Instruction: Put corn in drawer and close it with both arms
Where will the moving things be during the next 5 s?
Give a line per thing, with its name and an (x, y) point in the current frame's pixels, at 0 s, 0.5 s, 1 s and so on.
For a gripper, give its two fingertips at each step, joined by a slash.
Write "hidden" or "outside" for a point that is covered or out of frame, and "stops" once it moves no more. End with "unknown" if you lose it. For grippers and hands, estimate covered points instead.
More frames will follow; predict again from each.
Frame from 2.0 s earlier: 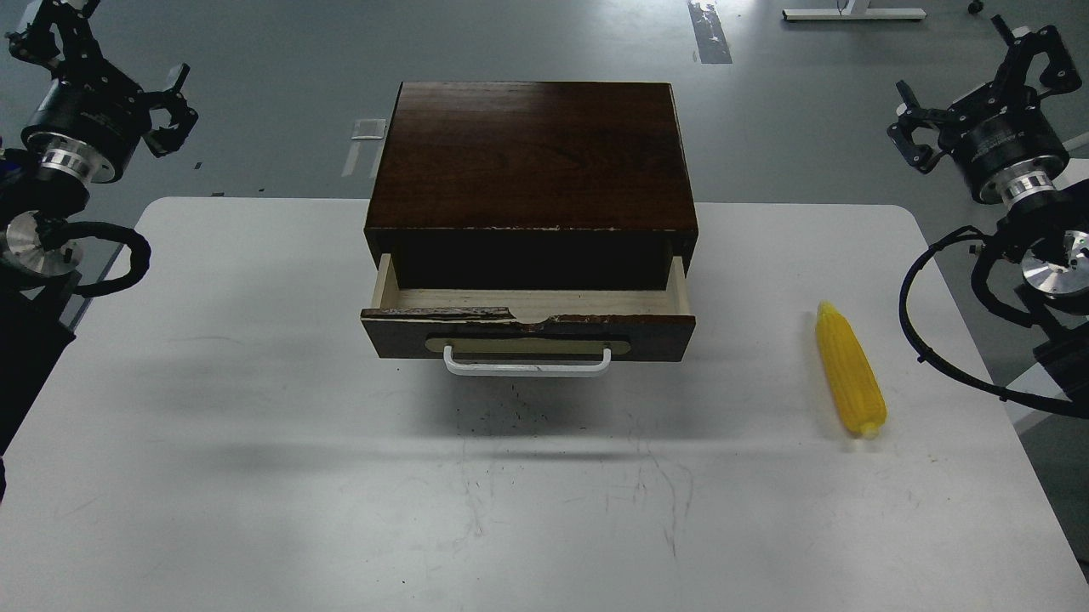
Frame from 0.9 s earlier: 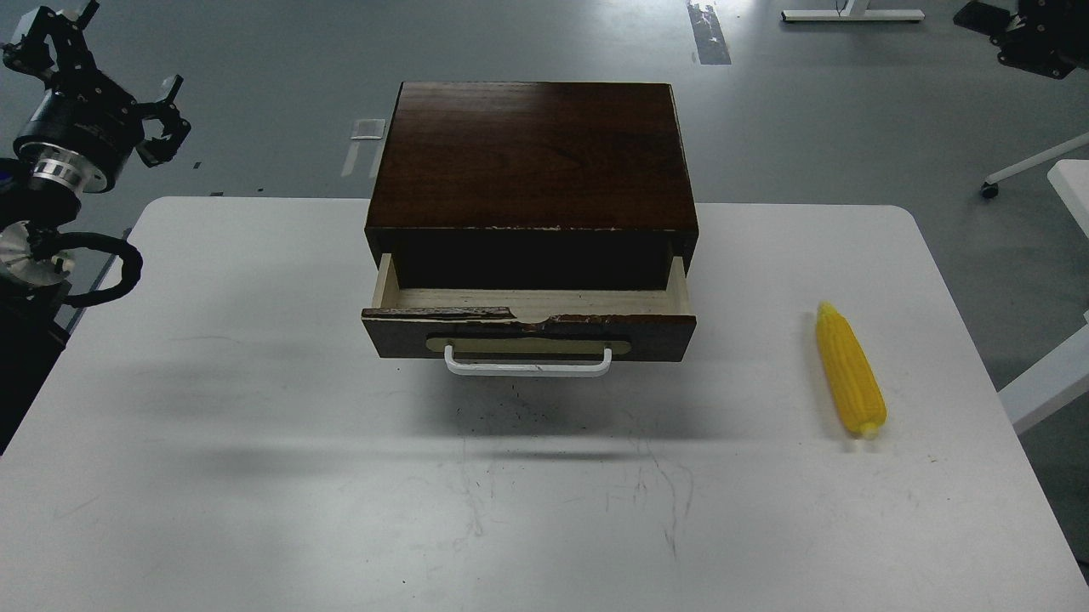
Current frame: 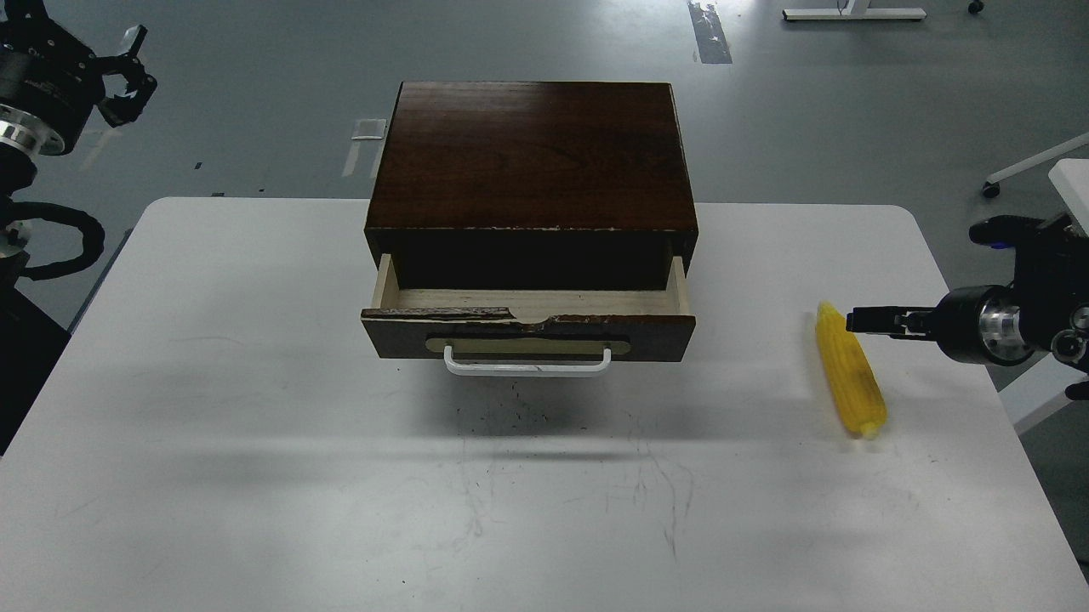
yellow corn cob: (851, 371) (851, 371) (863, 277) (685, 88) (516, 184) (516, 262) (519, 268) (520, 278) (517, 289) stops
robot's left gripper: outside/(129, 20) outside/(124, 35) outside/(92, 32) outside/(78, 24) outside/(21, 15) outside outside outside/(0, 2) outside (478, 88)/(454, 123) (578, 247)/(578, 247)
robot's right gripper: (857, 321)/(919, 329) (844, 367)/(867, 371) (859, 262)/(860, 262) (678, 93)/(678, 93) (534, 186)/(534, 186) (546, 269)/(547, 259) (541, 291)/(551, 240) (491, 125)/(543, 69) outside outside outside/(939, 35)

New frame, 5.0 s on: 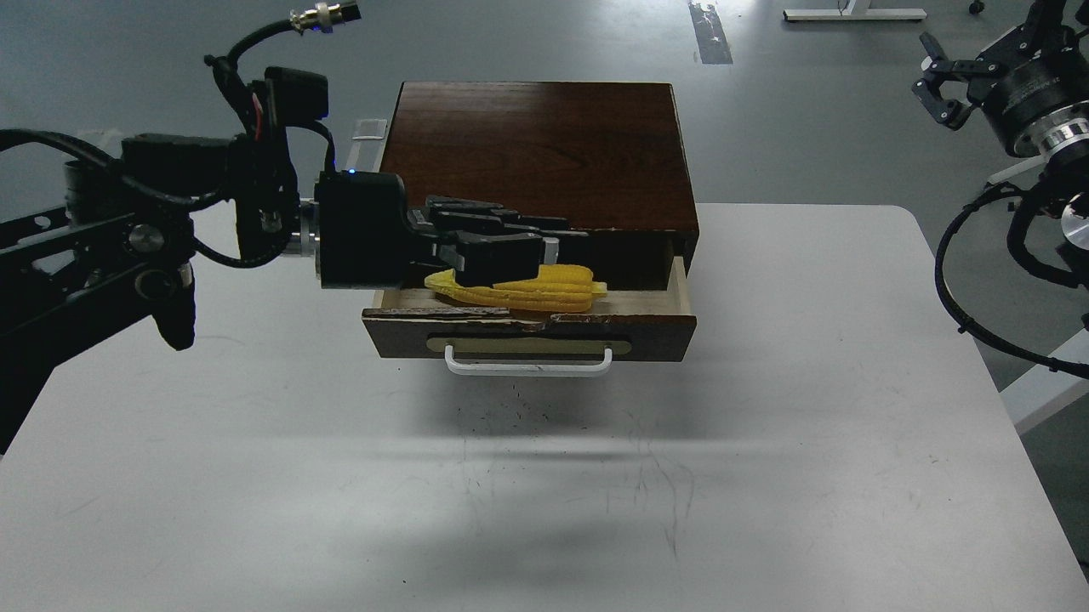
yellow corn cob: (517, 289) (517, 289) (517, 289) (517, 289) (517, 285) (516, 266) (516, 255) hidden hidden hidden hidden
dark wooden drawer with white handle: (529, 311) (529, 311) (529, 311) (529, 311) (529, 308) (529, 293) (529, 281) (531, 265) stops
robot's left gripper: (579, 250)/(579, 250) (569, 389)/(569, 389) (519, 407)/(519, 407) (506, 402)/(506, 402) (496, 382)/(496, 382) (489, 357)/(489, 357) (482, 341)/(482, 341) (464, 325)/(464, 325) (477, 315)/(477, 315) (487, 304)/(487, 304) (477, 298)/(477, 298)
robot's right gripper: outside/(939, 36) outside/(934, 54) (1016, 22)/(928, 87) (1022, 19)/(933, 84) (1026, 16)/(935, 81) (1028, 16)/(937, 81) (1031, 15)/(940, 80) (1032, 16)/(941, 81) (1049, 13)/(956, 79) (1051, 15)/(958, 81) (1059, 16)/(965, 82)

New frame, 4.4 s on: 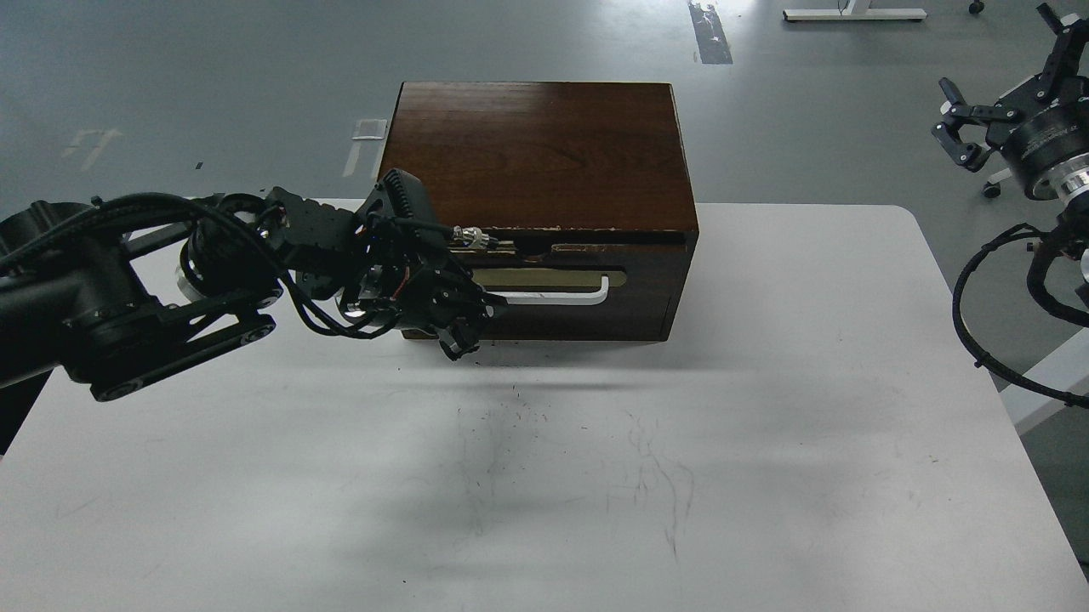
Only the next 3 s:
robot's left gripper: (490, 308)/(490, 308) (478, 300)/(478, 300) (497, 296)/(497, 296) (549, 79)/(532, 98) outside (120, 31)/(198, 89) (116, 78)/(193, 133)
robot's right gripper: (1051, 15)/(958, 81) (1059, 16)/(965, 82) (1058, 21)/(965, 85) (1087, 18)/(990, 83) outside/(1014, 38) outside/(964, 38) (1039, 22)/(943, 79)

